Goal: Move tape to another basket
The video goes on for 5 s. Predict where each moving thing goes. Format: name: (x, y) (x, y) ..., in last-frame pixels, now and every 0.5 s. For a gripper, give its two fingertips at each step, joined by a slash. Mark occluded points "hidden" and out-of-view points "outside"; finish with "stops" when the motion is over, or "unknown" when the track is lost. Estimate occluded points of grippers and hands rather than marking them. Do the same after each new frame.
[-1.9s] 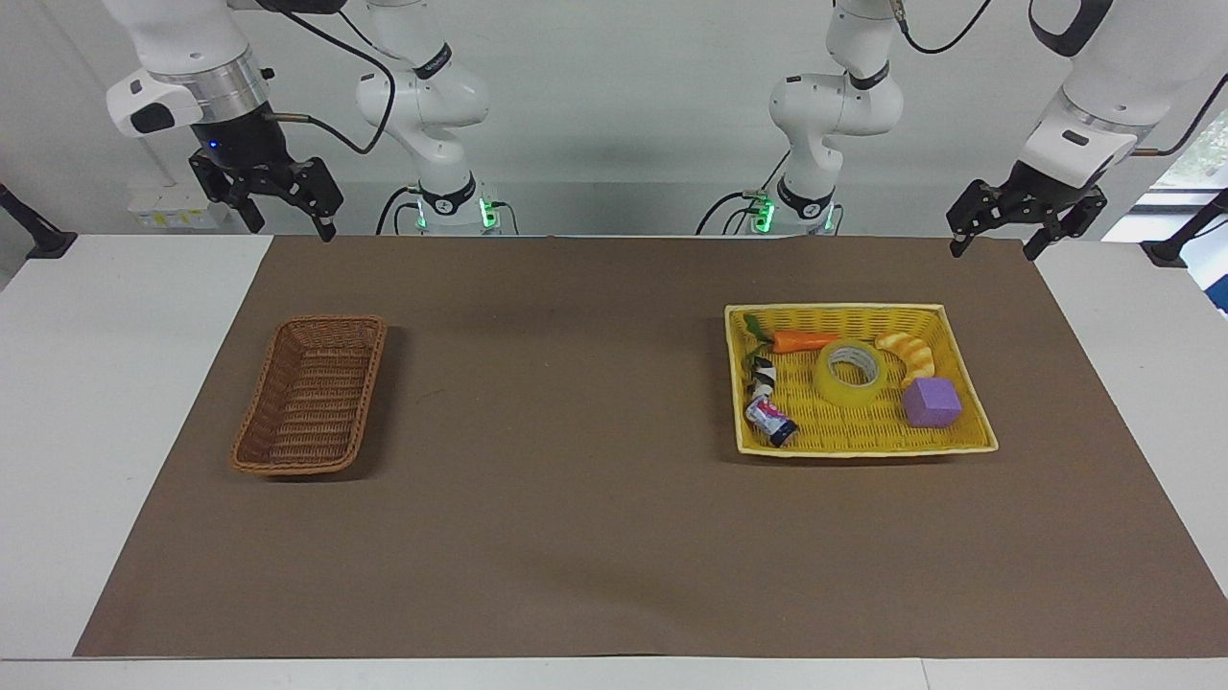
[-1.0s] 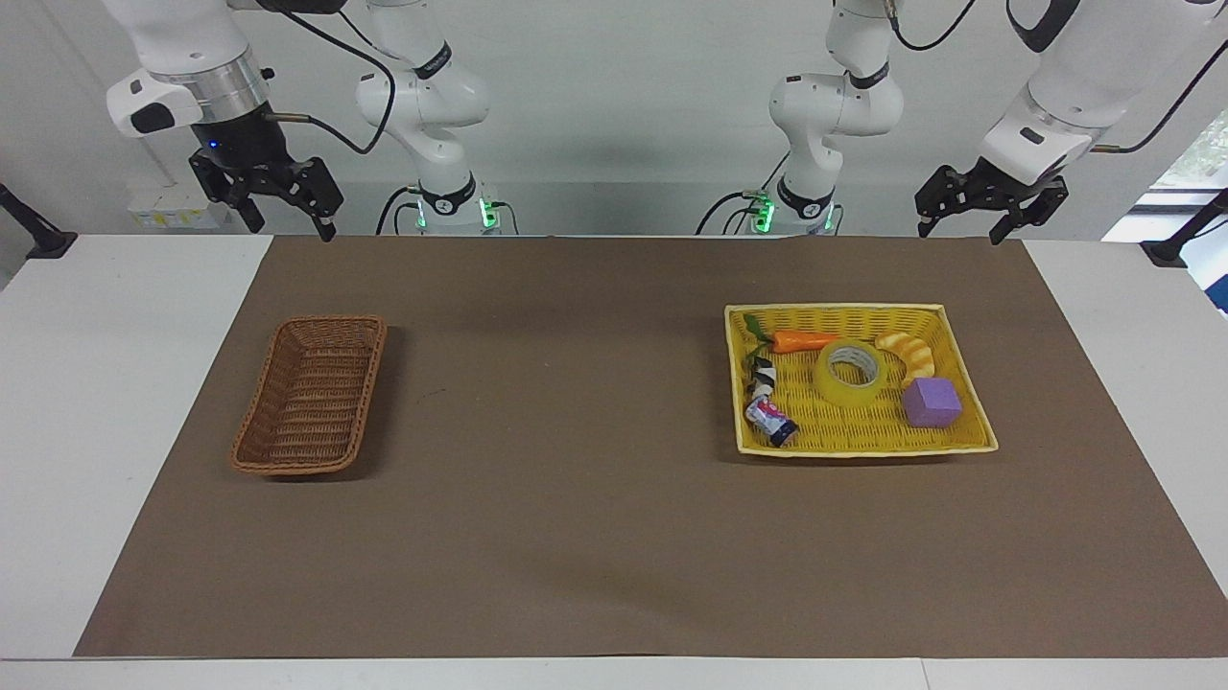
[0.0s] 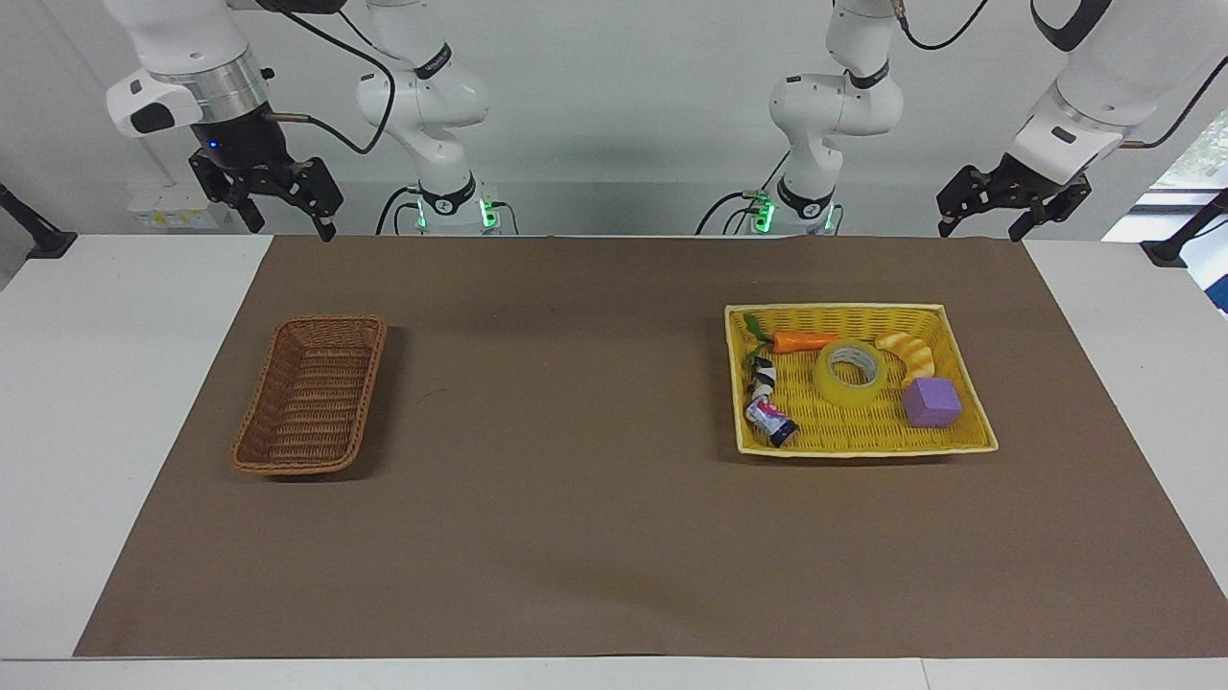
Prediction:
yellow tape roll: (850, 372) (850, 372) (850, 372) (850, 372) (850, 372) (850, 372) (850, 372) (851, 371) (855, 368) (859, 361) (787, 350)
robot's left gripper: (947, 232)/(1013, 235) (947, 232)/(1013, 235) (947, 232)/(1013, 235) (947, 232)/(1013, 235) (949, 237)/(1014, 240) (927, 311)/(986, 312) (903, 335)/(958, 336) (867, 366)/(915, 366) (869, 375)/(881, 375) (880, 362)/(891, 362) (805, 353)/(817, 352)

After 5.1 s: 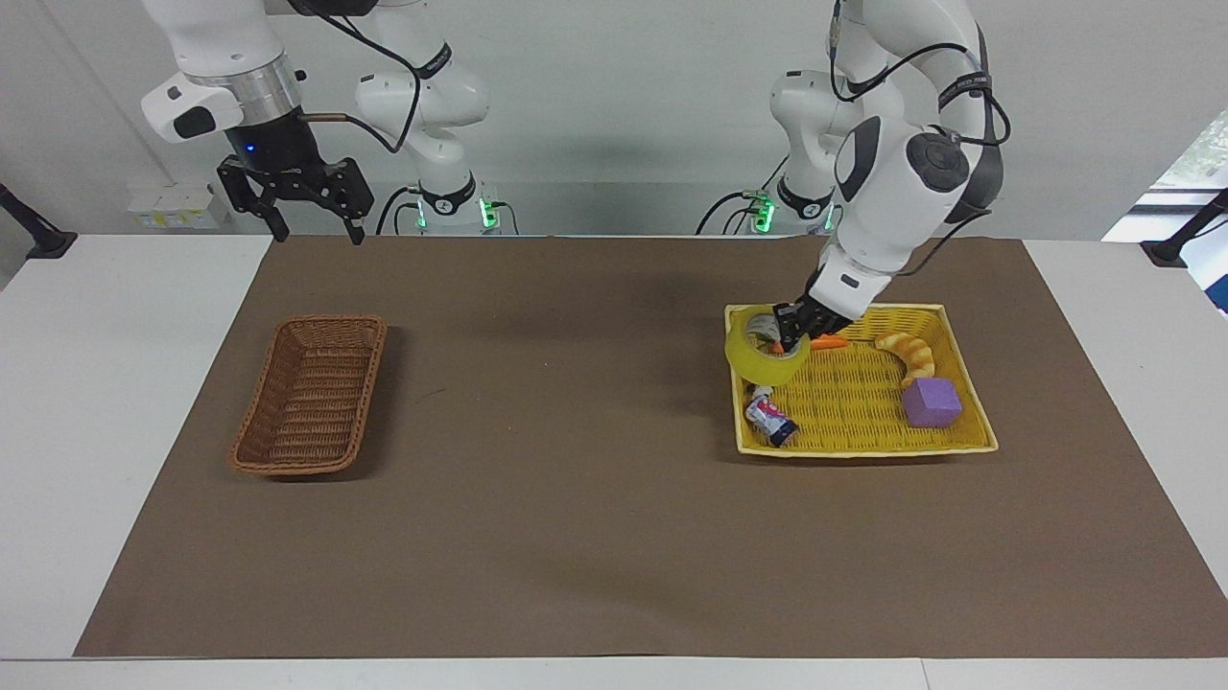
yellow tape roll: (766, 347) (673, 322) (597, 298) (563, 290) (555, 297) (549, 302) (515, 327) (454, 336) (310, 349) (275, 377) (289, 393)
robot's left gripper: (785, 349)/(797, 348) (691, 329)/(703, 328) (609, 308)/(620, 310) (575, 296)/(586, 299) (568, 307)/(579, 310) (563, 309)/(573, 312) (570, 291)/(602, 302) (681, 324)/(717, 322) (810, 345)/(856, 342) (912, 316)/(974, 319) (934, 287)/(1001, 290)
robot's right gripper: (288, 238)/(358, 240) (405, 299)/(468, 287) (490, 316)/(542, 297) (515, 318)/(561, 295) (513, 315)/(558, 289) (525, 306)/(553, 288) (512, 316)/(535, 304) (452, 332)/(474, 323) (326, 340)/(337, 339) (297, 367)/(297, 367) (313, 385)/(314, 385)

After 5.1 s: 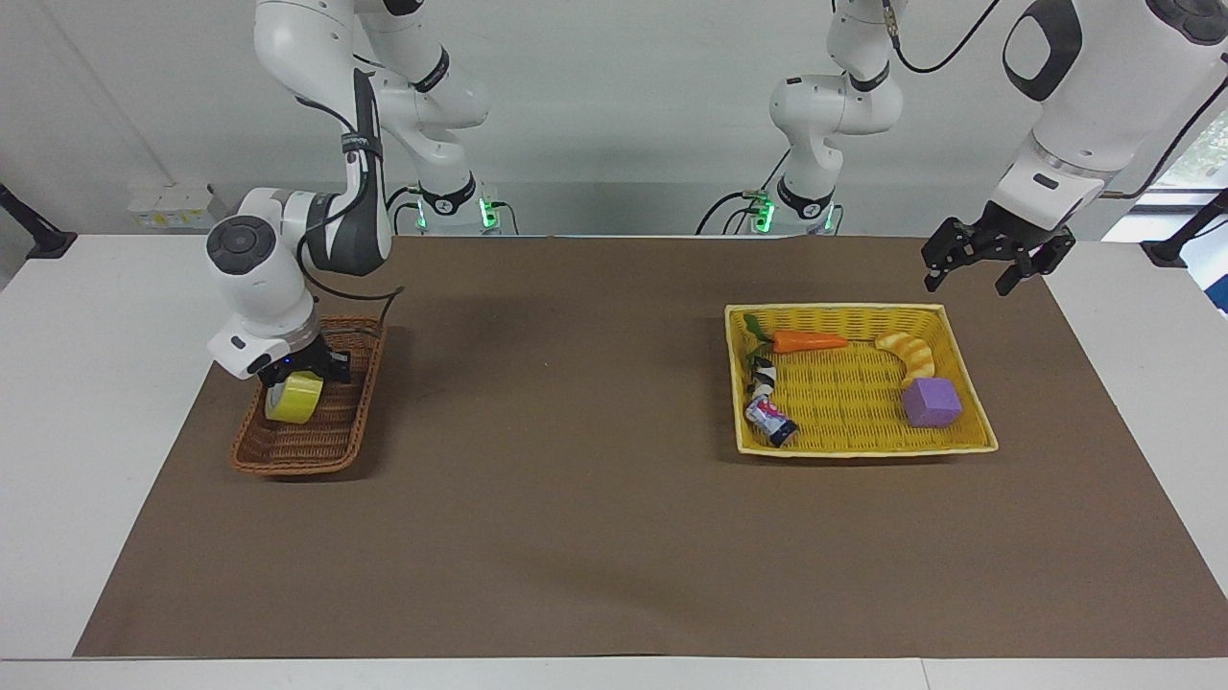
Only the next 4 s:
yellow tape roll: (294, 397) (302, 399) (317, 398) stops
robot's right gripper: (317, 388)/(318, 388) (319, 392)/(324, 392) (307, 387)/(354, 387) (295, 374)/(353, 375) (332, 349)/(393, 352) (295, 259)/(359, 265) (275, 210)/(339, 218) stops

